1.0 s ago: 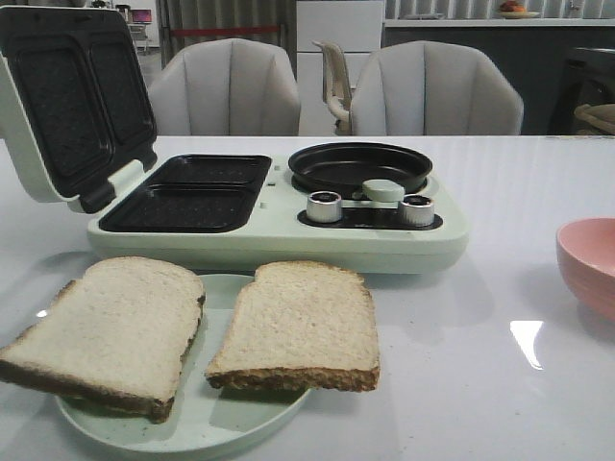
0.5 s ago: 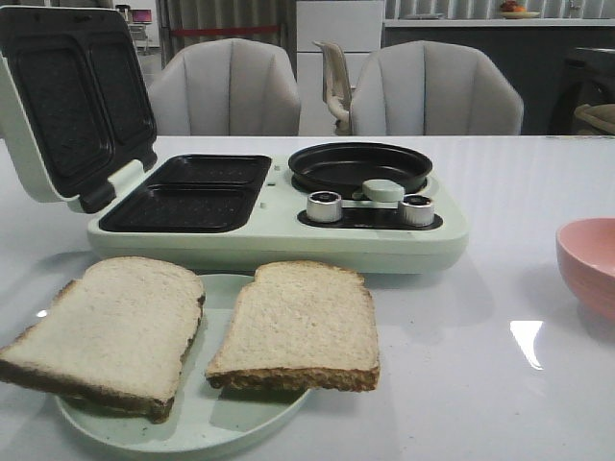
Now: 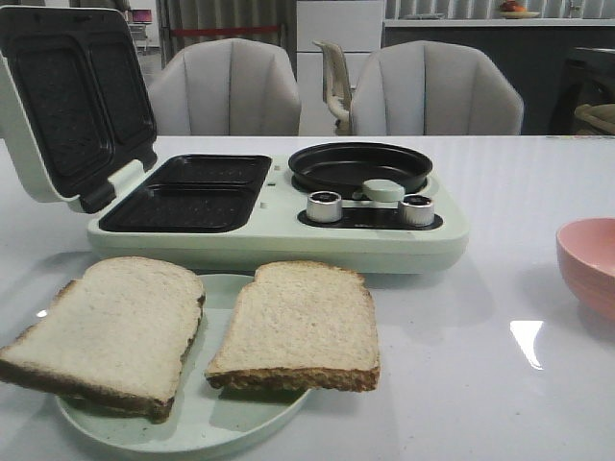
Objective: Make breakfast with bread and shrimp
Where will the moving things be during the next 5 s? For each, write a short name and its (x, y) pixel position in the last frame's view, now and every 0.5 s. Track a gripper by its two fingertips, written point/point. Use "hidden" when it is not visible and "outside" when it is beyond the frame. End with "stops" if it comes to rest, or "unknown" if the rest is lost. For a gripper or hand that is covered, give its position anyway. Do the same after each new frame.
slice of bread: (111, 336) (111, 336) (111, 336) (111, 336) (111, 336) (111, 336) (111, 336) (121, 301) (166, 219) (211, 136) (208, 152)
robot's left gripper: outside outside outside outside outside outside (27, 282)/(6, 383) (34, 302)/(28, 332) (98, 63)/(101, 89) (176, 95)/(180, 110) (175, 98)/(184, 141)

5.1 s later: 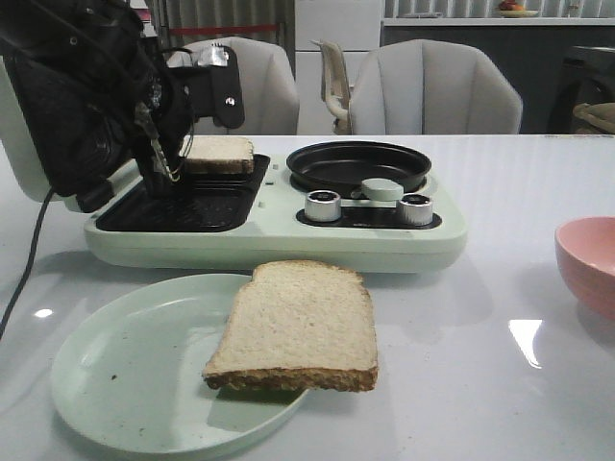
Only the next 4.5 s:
slice of bread: (298, 327) (298, 327) (298, 327) (295, 328) (288, 330) (281, 332) (277, 316) (226, 145) (186, 140) (184, 176)
robot's left gripper: (175, 90)/(186, 134) outside/(125, 7) outside outside stops
robot's right gripper: outside outside outside (613, 245)/outside (334, 331)/(404, 361) (325, 327)/(351, 337) (317, 284)/(343, 295) (262, 109)/(285, 124) (211, 123)/(230, 136) (211, 132)/(251, 156)

